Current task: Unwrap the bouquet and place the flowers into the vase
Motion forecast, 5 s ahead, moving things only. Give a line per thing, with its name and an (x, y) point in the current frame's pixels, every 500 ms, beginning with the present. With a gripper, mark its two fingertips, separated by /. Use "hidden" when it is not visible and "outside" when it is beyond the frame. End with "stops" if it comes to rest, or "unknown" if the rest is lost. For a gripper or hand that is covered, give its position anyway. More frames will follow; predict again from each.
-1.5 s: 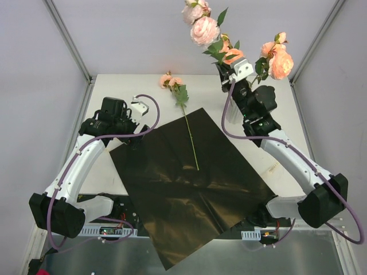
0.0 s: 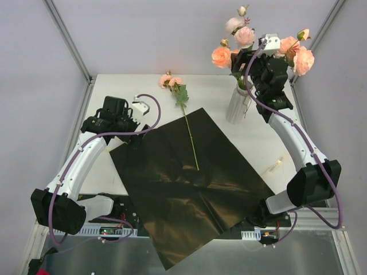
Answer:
pale pink rose stem: (242, 44) (246, 49) (247, 51) stops
peach rose stem with two blooms: (181, 105) (181, 105) (181, 105) (181, 105) (181, 105) (181, 105) (181, 94) (189, 59) (229, 27) (264, 24) (254, 32)
robot's right gripper: (232, 54)/(249, 52) (191, 74)/(211, 65) (176, 118)/(189, 110) (181, 119)/(191, 114) (182, 122)/(190, 119) (186, 120)/(190, 119) (188, 120)/(188, 119) (192, 72)/(193, 72) (237, 39)/(237, 39) (264, 28)/(264, 28) (261, 30)/(263, 31)

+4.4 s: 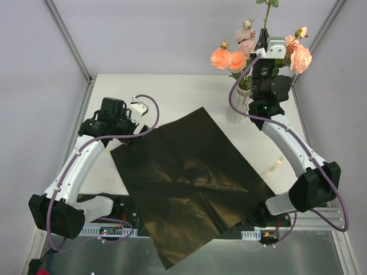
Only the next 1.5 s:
peach rose stem with two blooms: (265, 23) (256, 31) (248, 38) (248, 37)
robot's right gripper: (264, 28)/(264, 28) (262, 30)/(262, 30) (234, 58)/(260, 58) (220, 104)/(242, 100)

